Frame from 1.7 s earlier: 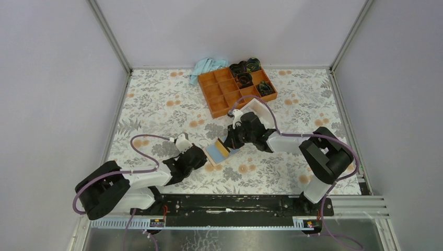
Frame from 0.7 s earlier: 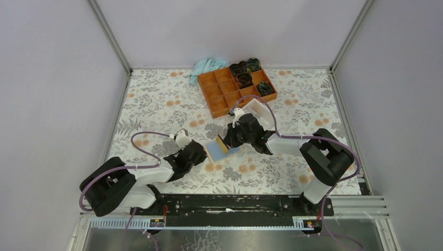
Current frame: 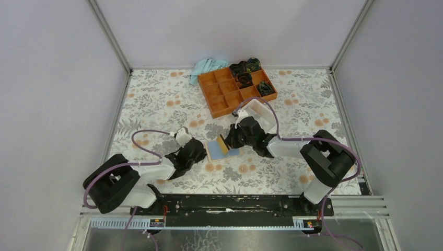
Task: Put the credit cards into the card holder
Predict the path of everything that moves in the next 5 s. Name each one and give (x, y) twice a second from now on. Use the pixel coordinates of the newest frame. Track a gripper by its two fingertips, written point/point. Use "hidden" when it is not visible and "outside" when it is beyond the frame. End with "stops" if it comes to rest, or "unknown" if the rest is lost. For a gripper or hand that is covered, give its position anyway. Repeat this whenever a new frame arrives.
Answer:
robot's right gripper: (225, 141)/(225, 141) (226, 143)/(226, 143) (226, 143)/(226, 143) (226, 145)/(226, 145) (227, 145)/(227, 145) (227, 145)/(227, 145) (228, 145)/(228, 145) (228, 145)/(228, 145) (227, 146)/(227, 146) (227, 148)/(227, 148) (227, 151)/(227, 151)

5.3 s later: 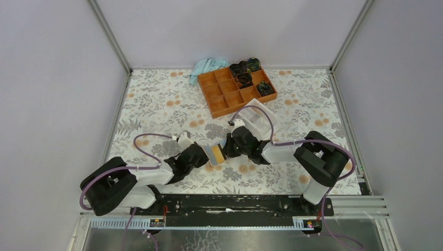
gold card with black stripe: (219, 154) (217, 154) (217, 154) (217, 154) (217, 154) (217, 154) (217, 154) (216, 157) (214, 158) stops
robot's left gripper: (209, 155)/(209, 155) (202, 161)/(202, 161) (198, 166)/(198, 166) (201, 160)/(201, 160) (202, 158)/(202, 158) (203, 160)/(203, 160) (203, 160)/(203, 160) (203, 160)/(203, 160) (203, 160)/(203, 160) (200, 164)/(200, 164) (201, 165)/(201, 165)
robot's right gripper: (223, 151)/(223, 151) (222, 151)/(222, 151) (222, 151)/(222, 151) (222, 151)/(222, 151) (222, 151)/(222, 151) (222, 151)/(222, 151) (222, 152)/(222, 152) (220, 155)/(220, 155) (218, 155)/(218, 155) (216, 157)/(216, 157) (213, 158)/(217, 157)

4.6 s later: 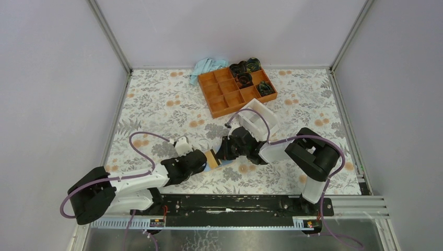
tan card holder with blue pockets: (217, 157) (218, 158) (218, 159) (218, 160) (219, 161) (219, 163) (219, 164) (219, 164) (220, 164) (224, 164) (226, 164)
robot's left gripper: (201, 165)/(201, 165) (201, 165)/(201, 165) (201, 165)/(201, 165) (201, 165)/(201, 165) (201, 165)/(201, 165) (203, 164)/(203, 164) (203, 164)/(203, 164) (205, 160)/(206, 160) (219, 162)/(219, 162) (223, 164)/(224, 164) (228, 167)/(229, 167)
robot's right gripper: (216, 157)/(216, 157) (212, 158)/(217, 157) (210, 159)/(215, 158) (208, 160)/(213, 159) (208, 160)/(214, 159) (214, 165)/(220, 163) (223, 163)/(223, 163) (223, 162)/(223, 162) (225, 160)/(225, 160) (231, 162)/(231, 162) (232, 162)/(232, 162)

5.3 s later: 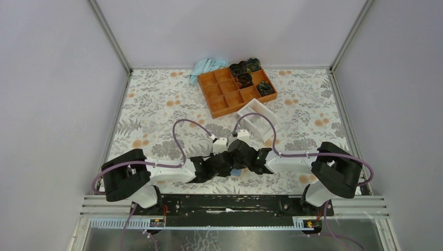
tan card holder with blue pockets: (226, 164) (227, 163) (227, 162) (227, 162) (227, 162) (227, 162) (226, 162) (226, 162) (224, 161) (221, 158) (215, 154)
robot's left gripper: (229, 168)/(229, 168) (224, 165)/(224, 165) (223, 163)/(223, 163) (223, 162)/(223, 162) (221, 160)/(221, 160) (220, 158)/(220, 158) (221, 144)/(224, 144) (216, 142)/(219, 142) (216, 146)/(219, 146) (209, 150)/(211, 149) (196, 152)/(199, 151)
robot's right gripper: (233, 162)/(233, 162) (233, 162)/(233, 162) (234, 162)/(234, 162) (235, 163)/(235, 163) (234, 163)/(234, 163) (234, 163)/(234, 163) (237, 164)/(240, 163) (239, 166)/(243, 165) (243, 170)/(246, 170) (237, 164)/(240, 164) (228, 146)/(231, 145)

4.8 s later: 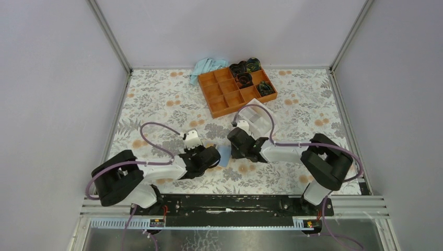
robot's left gripper: (200, 152)/(203, 152) (193, 151)/(196, 149) (189, 147)/(205, 141) (193, 143)/(211, 138) stops
robot's right gripper: (232, 153)/(235, 152) (226, 139)/(229, 138) (227, 123)/(238, 120) (245, 111)/(260, 106) (246, 111)/(260, 107) (245, 109)/(258, 105) (245, 110)/(253, 108) (248, 109)/(252, 108) stops

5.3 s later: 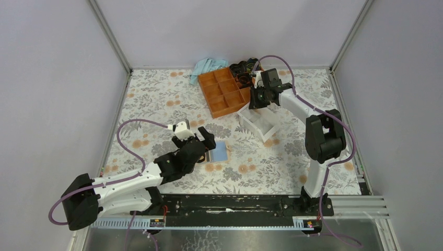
gold card with black stripe: hidden hidden hidden (260, 107) (258, 107) (254, 108) (248, 119) (239, 142) (236, 156) (234, 161) (233, 162)
robot's left gripper: (195, 140)/(212, 135) (195, 140)/(212, 135) (196, 140)/(213, 134) (197, 138)/(215, 133) (199, 136)/(217, 131) (204, 130)/(219, 125) (206, 128)/(220, 125) (217, 134)/(226, 137) (226, 147)/(228, 153) (230, 154)/(230, 159) (231, 158)/(231, 160)
robot's right gripper: (250, 108)/(251, 108) (251, 107)/(251, 106) (256, 101)/(256, 101) (261, 101)/(261, 101) (264, 99)/(264, 99) (265, 95)/(265, 95) (252, 110)/(252, 110) (244, 137)/(244, 137) (241, 148)/(241, 148) (239, 151)/(239, 151) (237, 152)/(237, 152)

